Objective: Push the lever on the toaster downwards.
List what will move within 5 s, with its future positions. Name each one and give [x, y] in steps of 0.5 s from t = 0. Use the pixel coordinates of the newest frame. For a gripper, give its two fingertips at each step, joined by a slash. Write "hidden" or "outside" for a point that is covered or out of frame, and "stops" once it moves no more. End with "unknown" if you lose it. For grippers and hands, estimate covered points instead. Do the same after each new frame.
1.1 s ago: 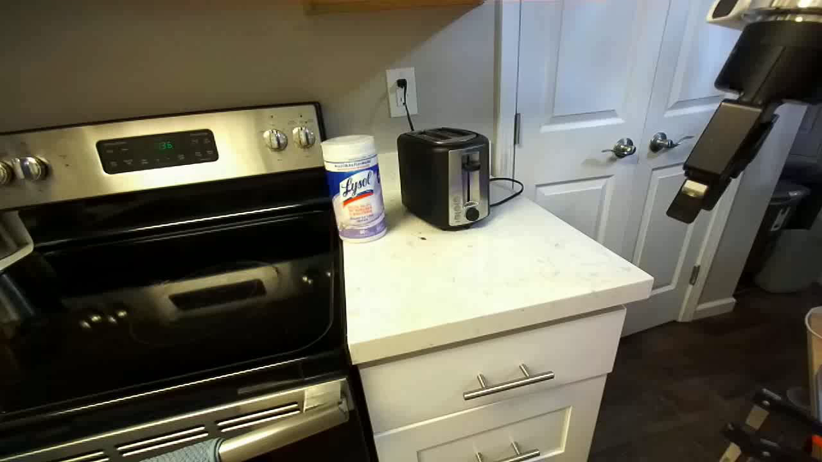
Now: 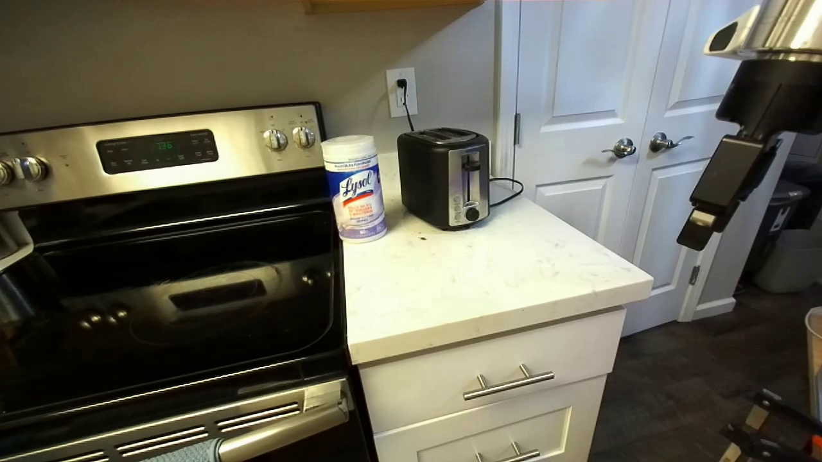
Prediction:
gripper: [710, 230]/[689, 246] [707, 225]/[686, 240] [665, 207]/[638, 219] [591, 167]/[552, 171] [529, 157]/[485, 159] [492, 153]/[467, 153] [486, 159]/[483, 159] [486, 162]/[485, 162] [485, 166]/[485, 166] [481, 164]/[480, 164] [477, 168]/[477, 168]

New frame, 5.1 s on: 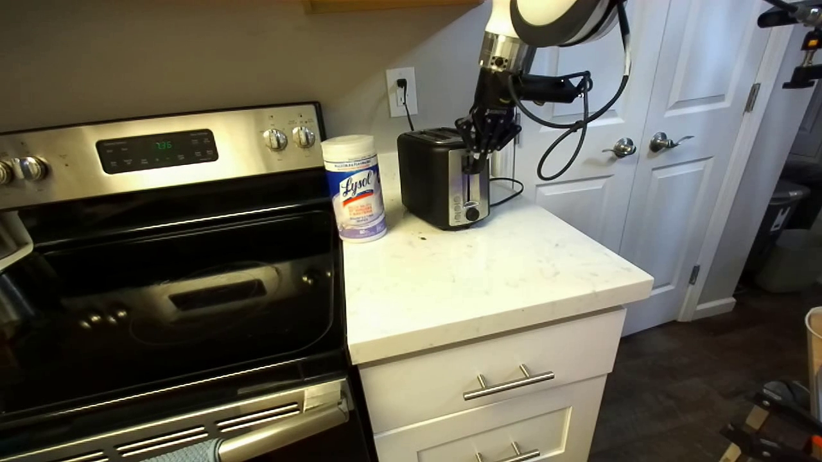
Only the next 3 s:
black toaster lever: [471, 169] [472, 183] [473, 199] stops
gripper: [477, 170]/[477, 170] [478, 184]/[477, 184] [478, 199]/[477, 199] [478, 201]/[477, 201] [478, 198]/[478, 198] [498, 187]/[498, 187] [506, 212]/[506, 212]

